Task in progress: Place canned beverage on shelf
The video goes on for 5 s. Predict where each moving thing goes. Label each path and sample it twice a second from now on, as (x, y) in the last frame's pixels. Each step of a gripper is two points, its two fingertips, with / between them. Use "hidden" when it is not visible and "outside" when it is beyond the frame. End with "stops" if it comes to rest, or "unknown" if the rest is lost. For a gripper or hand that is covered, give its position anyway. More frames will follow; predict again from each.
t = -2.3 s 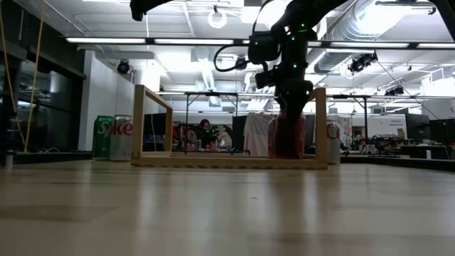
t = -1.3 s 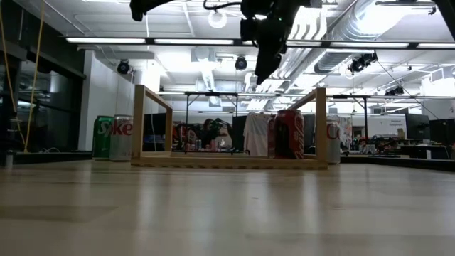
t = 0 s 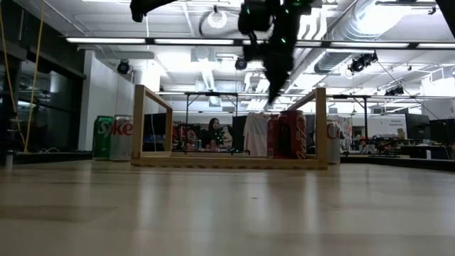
robot's left gripper: outside outside outside outside (179, 1)/outside (177, 9)/outside outside outside outside (165, 28)/(176, 5) (116, 90)/(136, 88)
robot's right gripper: (268, 104)/(268, 104) (243, 111)/(243, 111) (263, 130)/(263, 130) (270, 128)/(270, 128) (246, 110)/(246, 110) (255, 57)/(255, 57) outside outside outside outside outside

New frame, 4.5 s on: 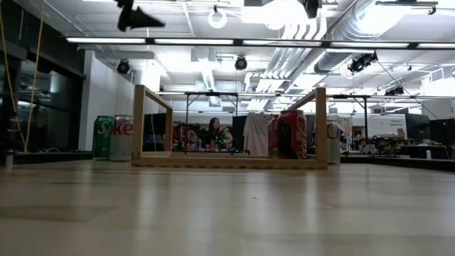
silver Diet Coke can: (123, 138) (123, 138) (123, 138) (123, 138) (124, 138) (143, 99) (162, 60) (186, 34) (226, 65) (240, 109) (256, 114)
robot's left gripper: (165, 28)/(176, 5) (116, 90)/(136, 88) (123, 111)/(135, 111) (123, 122)/(132, 123) (121, 128)/(130, 130) (117, 120)/(125, 121) (126, 70)/(139, 69) (183, 23)/(192, 15) (221, 64)/(228, 58) (231, 105)/(237, 101) (249, 107)/(254, 101)
robot's right gripper: outside outside outside outside outside outside outside (269, 0)/(269, 0) (273, 10)/(273, 11) (283, 33)/(283, 33) (283, 33)/(283, 33)

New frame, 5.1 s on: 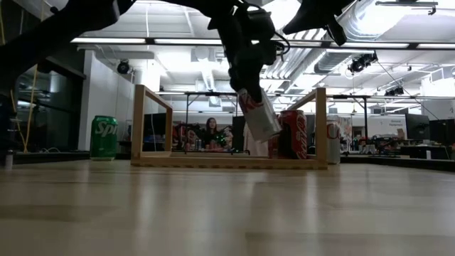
silver Diet Coke can: (259, 114) (257, 121) (256, 127) (255, 133) (255, 134) (255, 134) (255, 134) (255, 134) (257, 134) stops
robot's left gripper: (251, 106)/(256, 101) (250, 113)/(255, 110) (253, 120)/(258, 118) (252, 118)/(258, 115) (239, 81)/(247, 72) (239, 95)/(240, 94) (221, 118)/(221, 118) (231, 146)/(231, 146) (242, 153)/(242, 153) (254, 147)/(254, 147) (252, 148)/(252, 148)
robot's right gripper: (283, 33)/(283, 33) (283, 33)/(283, 33) (283, 33)/(283, 33) (283, 33)/(283, 33) (284, 34)/(284, 34) (290, 43)/(290, 43) stops

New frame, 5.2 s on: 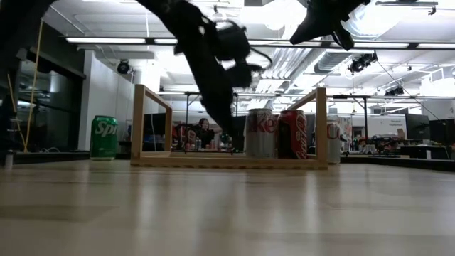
silver Diet Coke can: (328, 142) (328, 142) (328, 142) (328, 142) (328, 142) (328, 142) (328, 142) (328, 142) (328, 142) (328, 142) (325, 122)
robot's left gripper: (231, 134)/(231, 134) outside outside outside outside outside outside outside outside stops
robot's right gripper: (291, 44)/(291, 44) (280, 28)/(280, 28) (270, 1)/(270, 1) outside outside outside outside/(274, 17) (311, 58)/(336, 62) (310, 109)/(337, 114) (311, 123)/(339, 125) (314, 129)/(337, 130)

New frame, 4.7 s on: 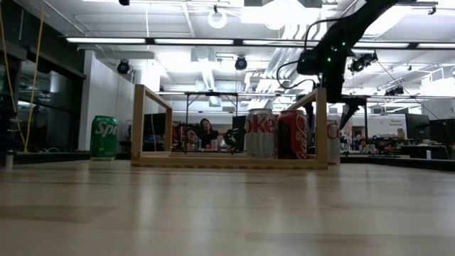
silver Diet Coke can: (328, 142) (323, 108) (317, 73) (287, 35) (262, 73) (256, 102) (257, 117) (257, 129) (254, 136) stops
robot's right gripper: (311, 127)/(339, 129) (319, 129)/(338, 129) (329, 86)/(347, 88) (285, 11)/(296, 25) (248, 55)/(263, 63) (245, 89)/(260, 93) (246, 105)/(261, 108) (245, 116)/(261, 118) (243, 116)/(261, 117) (239, 110)/(257, 113) (238, 106)/(241, 107)

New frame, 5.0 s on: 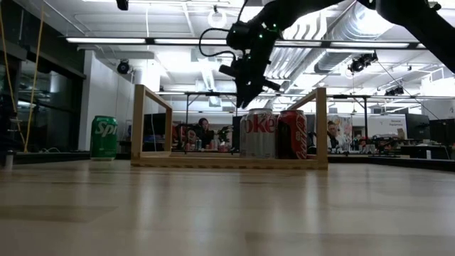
robot's right gripper: (238, 106)/(241, 107) (240, 109)/(240, 109) (242, 121)/(242, 121) (246, 123)/(246, 123) (250, 91)/(250, 91) (288, 36)/(288, 36) outside outside outside stops

